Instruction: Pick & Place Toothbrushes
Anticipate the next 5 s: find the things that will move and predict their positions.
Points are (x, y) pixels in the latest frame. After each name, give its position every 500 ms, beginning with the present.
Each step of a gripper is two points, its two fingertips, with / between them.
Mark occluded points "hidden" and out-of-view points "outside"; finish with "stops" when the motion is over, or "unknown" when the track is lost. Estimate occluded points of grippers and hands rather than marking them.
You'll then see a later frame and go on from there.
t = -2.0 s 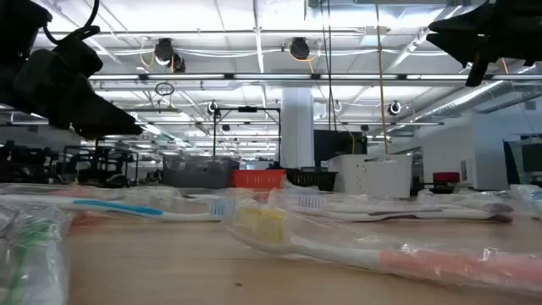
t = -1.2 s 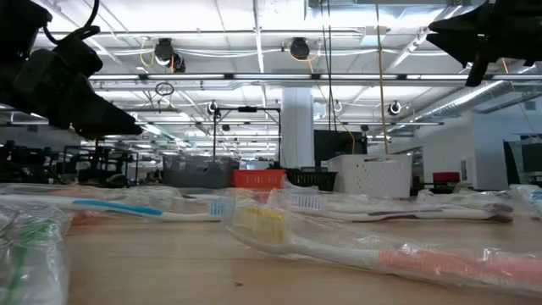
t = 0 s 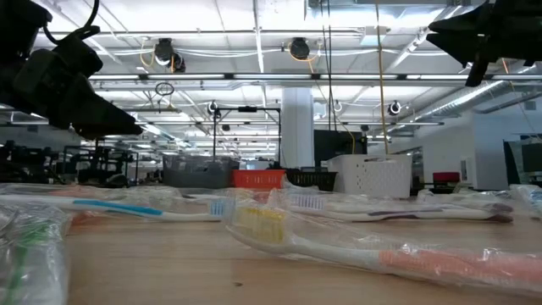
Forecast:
wrapped purple and white toothbrush: (466, 202) (466, 202) (466, 202) (466, 202) (466, 202) (466, 203) (466, 203) (455, 194) (428, 171) (401, 149) (370, 107)
robot's left gripper: (140, 129)/(134, 121) (142, 126)/(135, 124) (145, 117)/(138, 115) (145, 116)/(139, 108) (147, 108)/(142, 97) (148, 106)/(143, 94) (148, 105)/(143, 94) (148, 106)/(143, 94) (148, 106)/(143, 94) (151, 87)/(146, 71) (161, 62)/(155, 41)
robot's right gripper: (425, 41)/(425, 49) (425, 40)/(425, 48) (424, 41)/(421, 49) (422, 97)/(422, 103) (441, 149)/(444, 155) (439, 180)/(444, 184) (432, 194)/(442, 200) (419, 199)/(428, 205) (424, 203)/(424, 203) (373, 137)/(373, 137) (332, 63)/(332, 63)

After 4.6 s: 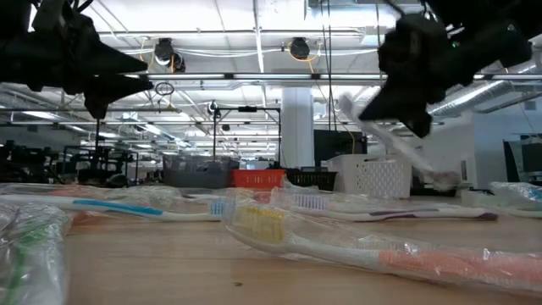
wrapped purple and white toothbrush: (395, 144) (364, 98) (333, 52) (325, 34) (326, 34) (324, 34) (324, 34) (321, 38) (322, 38) (319, 43) (310, 54)
robot's left gripper: (152, 82)/(147, 64) (171, 59)/(166, 37) (259, 32)/(259, 9) (310, 26)/(313, 1) (324, 29)/(329, 5) (322, 39)/(328, 17) (322, 39)/(328, 17) (325, 29)/(325, 27) (325, 25)/(325, 25) (325, 24)/(325, 23) (313, 51)/(313, 50)
robot's right gripper: (358, 114)/(358, 114) (330, 56)/(330, 56) (321, 24)/(321, 24) (319, 12)/(319, 12) (319, 12)/(319, 12) (320, 7)/(320, 7) (320, 9)/(320, 9) (320, 10)/(320, 10) (320, 9)/(320, 13) (320, 1)/(319, 24) (324, 2)/(322, 24)

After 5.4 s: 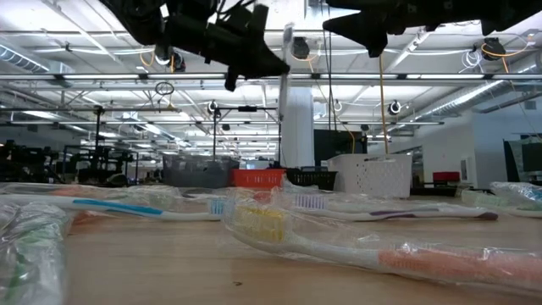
wrapped purple and white toothbrush: (285, 75) (258, 109) (261, 128) (262, 140) (261, 143) (262, 149) (265, 169) stops
robot's left gripper: (289, 71)/(289, 70) (264, 107)/(264, 107) (263, 127)/(264, 127) (269, 144)/(270, 144) (259, 153)/(260, 153) (257, 155)/(263, 153) (258, 154)/(267, 152) (261, 139)/(266, 135) (217, 154)/(212, 152) (203, 161)/(196, 163) (179, 192)/(171, 195)
robot's right gripper: (326, 4)/(324, 26) (326, 5)/(324, 27) (326, 5)/(324, 27) (326, 8)/(324, 30) (329, 15)/(326, 36) stops

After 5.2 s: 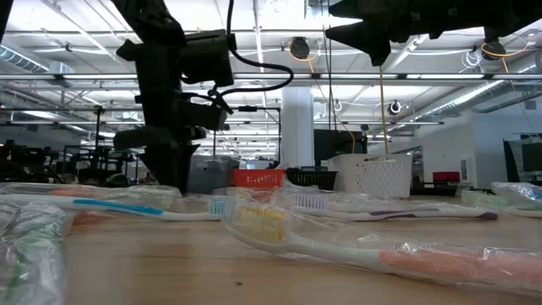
wrapped purple and white toothbrush: (183, 197) (183, 197) (183, 197) (211, 137) (259, 38) (284, 10) (300, 15) stops
robot's left gripper: (181, 194)/(174, 199) (178, 200)/(177, 200) (177, 200)/(177, 200) (219, 128)/(219, 128) (270, 26)/(269, 25) outside (306, 0)/outside stops
robot's right gripper: (329, 14)/(326, 34) (329, 14)/(326, 34) (329, 14)/(326, 34) (329, 19)/(327, 38) (328, 11)/(326, 32) outside/(321, 20) outside outside outside outside outside

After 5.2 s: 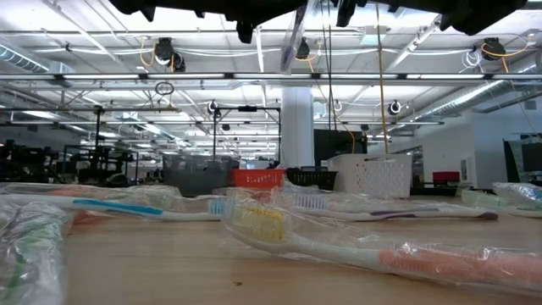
wrapped purple and white toothbrush: (300, 19) (300, 22) (301, 29) (302, 46) (298, 68) (282, 99) (262, 120) (263, 134) (263, 135) (263, 137) (261, 144)
robot's left gripper: (306, 1)/outside (302, 18)/outside (298, 25)/(303, 2) (283, 30)/(285, 7) (278, 27)/(279, 4) stops
robot's right gripper: outside outside outside (287, 13)/(287, 13) (295, 47)/(296, 48) (278, 77)/(278, 78) (259, 101)/(260, 101) (261, 114)/(261, 114) (261, 116)/(261, 117) (260, 119)/(261, 119) (257, 130)/(258, 131)

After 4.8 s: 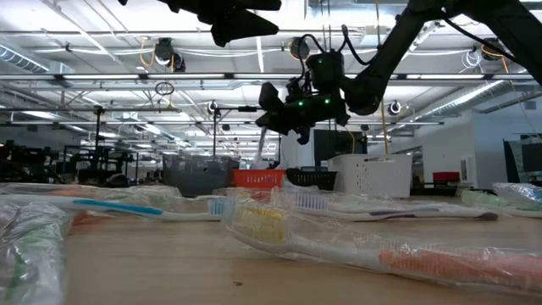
wrapped purple and white toothbrush: (263, 139) (259, 152) (259, 152) (258, 165) (257, 178) stops
robot's left gripper: (278, 30)/(280, 7) (278, 30)/(280, 7) (278, 30)/(280, 7) (277, 32)/(279, 9) (275, 38)/(278, 18) (274, 38)/(278, 19) (273, 41)/(276, 22) stops
robot's right gripper: (259, 121)/(260, 122) (258, 135)/(259, 136) (256, 133)/(259, 136) (254, 124)/(264, 132) (263, 103)/(273, 109) (263, 112)/(274, 116) (270, 133)/(277, 135) (297, 154)/(297, 153) (301, 178)/(295, 172) (297, 183)/(291, 175) (291, 204)/(286, 194)

